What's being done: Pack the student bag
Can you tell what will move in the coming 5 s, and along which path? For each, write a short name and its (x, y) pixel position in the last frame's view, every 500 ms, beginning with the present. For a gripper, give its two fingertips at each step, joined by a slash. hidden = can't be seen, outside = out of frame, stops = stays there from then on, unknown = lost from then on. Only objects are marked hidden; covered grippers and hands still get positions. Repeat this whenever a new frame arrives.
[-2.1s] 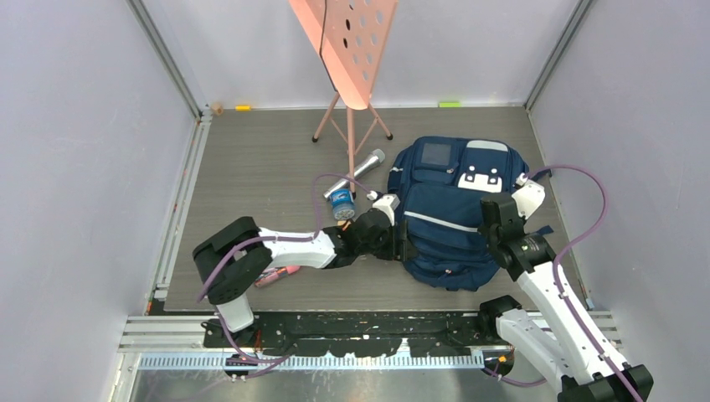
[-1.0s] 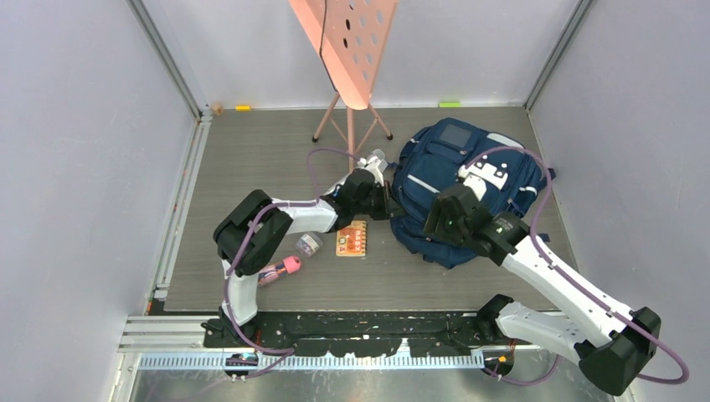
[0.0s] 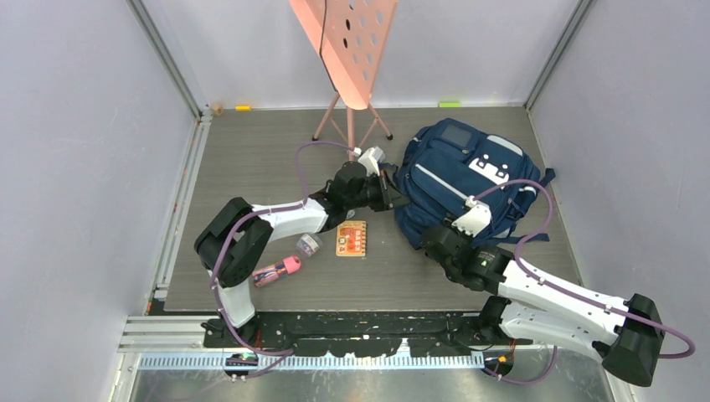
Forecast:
navy blue backpack: (470, 188) (470, 188) (470, 187) (469, 186) (467, 185) (466, 184) (467, 184) (466, 184) (461, 184) (446, 181) (438, 181)
robot's left gripper: (408, 199)/(409, 199) (409, 200)/(409, 200) (408, 201)/(408, 201) (404, 201)/(405, 201) (403, 198)/(404, 198) (387, 189)/(401, 192) (381, 213)/(399, 213) (394, 230)/(411, 229) (392, 217)/(393, 217) (374, 203)/(376, 203) (357, 200)/(359, 200)
robot's right gripper: (432, 233)/(441, 237) (426, 228)/(436, 233) (433, 232)/(435, 233) (442, 234)/(443, 234) (450, 237)/(450, 238) (450, 235)/(450, 235) (449, 236)/(449, 236) (449, 236)/(449, 236) (446, 235)/(446, 235) (444, 233)/(444, 234) (465, 236)/(465, 236)

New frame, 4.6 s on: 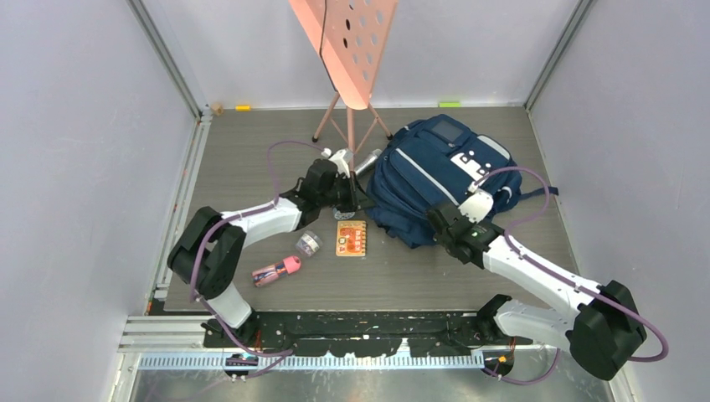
navy blue backpack: (442, 180) (436, 181) (431, 182) (427, 183) (424, 186) (421, 190) (419, 190) (419, 190) (423, 190) (426, 191) (435, 194)
robot's left gripper: (370, 202)/(371, 201) (357, 201)/(359, 201) (355, 204)/(357, 204) (358, 207)/(359, 208) (355, 211)/(357, 212) (345, 211)/(353, 213) (333, 203)/(355, 205) (341, 202)/(360, 201) (356, 201)/(358, 201) (364, 203)/(365, 202) (379, 211)/(379, 211)
robot's right gripper: (448, 233)/(448, 233) (466, 236)/(466, 237) (475, 230)/(476, 231) (486, 224)/(487, 224) (511, 210)/(523, 223) (459, 210)/(482, 223) (431, 228)/(450, 232) (433, 227)/(446, 230) (435, 228)/(435, 229) (430, 238)/(430, 238) (421, 238)/(422, 238)

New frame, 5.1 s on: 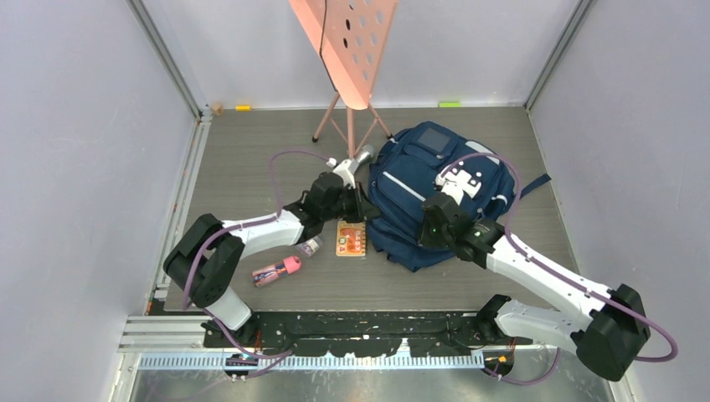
navy blue backpack: (437, 194) (437, 197) (437, 199) (437, 199) (434, 202) (433, 204) (432, 206) (432, 207) (437, 212) (442, 217) (442, 217)
robot's left gripper: (380, 213)/(381, 213) (381, 219)/(382, 219) (379, 221)/(379, 221) (378, 222)/(379, 222) (377, 228)/(378, 228) (374, 230)/(375, 230) (373, 231)/(374, 231) (367, 230)/(374, 231) (329, 237)/(357, 240) (334, 239)/(364, 244) (335, 239)/(365, 245)
robot's right gripper: (418, 236)/(419, 236) (391, 211)/(391, 211) (378, 190)/(379, 191) (365, 179)/(378, 182) (396, 177)/(421, 179) (404, 222)/(427, 211) (412, 220)/(424, 214) (433, 199)/(434, 199) (455, 189)/(455, 189) (462, 191)/(462, 191) (459, 193)/(460, 193)

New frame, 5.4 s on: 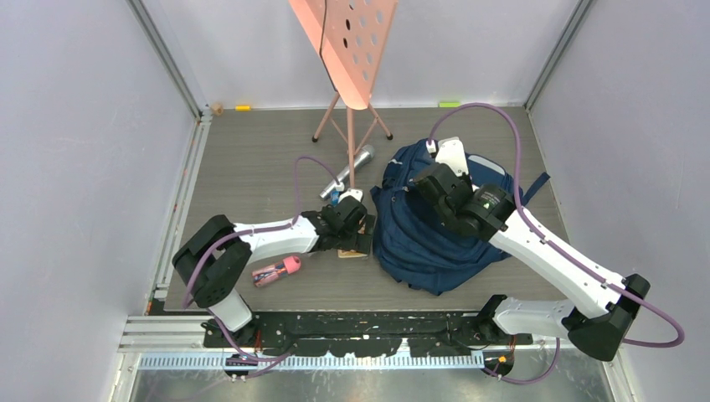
small orange notebook: (354, 239) (357, 237) (361, 237) (361, 244) (360, 252) (361, 255) (360, 257) (356, 260) (358, 260) (359, 260) (365, 261)
robot's left gripper: (337, 240)/(367, 246) (341, 237)/(371, 241) (346, 232)/(377, 233) (346, 230)/(375, 232) (345, 245)/(368, 246) (344, 251)/(375, 255) (345, 251)/(376, 255) (339, 257)/(371, 261) (343, 259)/(373, 266) (346, 258)/(372, 266) (336, 262)/(360, 270)

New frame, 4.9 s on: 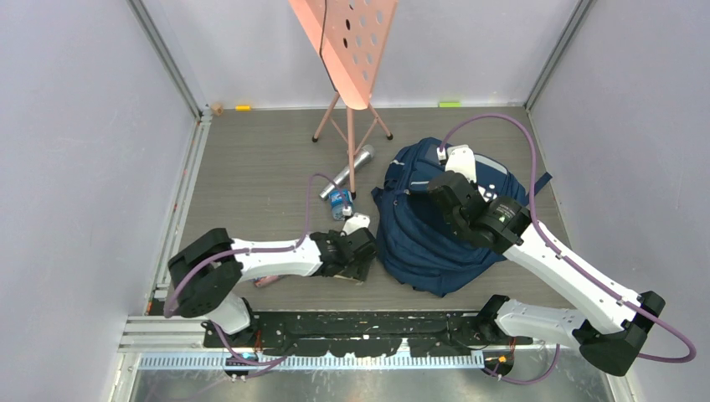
small orange notebook: (354, 265) (399, 248) (432, 236) (441, 231) (438, 233) (440, 232) (445, 232) (449, 233) (452, 234) stops
robot's left gripper: (338, 263)/(362, 270) (373, 251)/(397, 265) (406, 239)/(431, 253) (416, 223)/(445, 239) (405, 220)/(432, 243) (413, 242)/(431, 262) (429, 246)/(446, 264) (437, 233)/(450, 245) (424, 225)/(441, 239) (365, 202)/(389, 218) (387, 180)/(402, 207)
robot's right gripper: (458, 200)/(459, 200) (458, 201)/(459, 200) (458, 202)/(458, 202) (465, 202)/(465, 202) (460, 204)/(460, 204) (460, 203)/(460, 203) (460, 203)/(460, 203) (460, 204)/(460, 204) (461, 205)/(462, 205) (453, 219)/(454, 219) (449, 223)/(450, 223)

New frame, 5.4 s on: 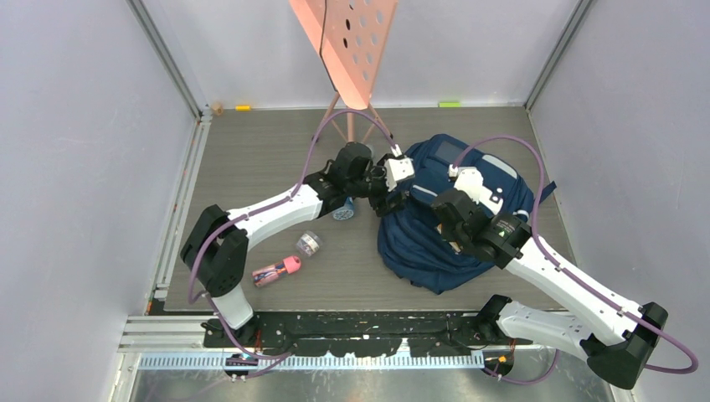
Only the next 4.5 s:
robot's left gripper: (397, 183)/(404, 205) (401, 195)/(402, 199) (398, 182)/(402, 198) (400, 172)/(405, 193) (403, 174)/(407, 196) (411, 183)/(412, 195) (411, 199)/(411, 200) (402, 222)/(404, 228) (380, 209)/(399, 219) (356, 217)/(377, 220)
robot's right gripper: (449, 223)/(450, 223) (449, 224)/(450, 224) (452, 223)/(452, 223) (453, 224)/(454, 224) (453, 224)/(454, 224) (454, 224)/(454, 224) (454, 224)/(454, 224) (445, 232)/(464, 232) (435, 239)/(467, 243) (390, 194)/(419, 188)

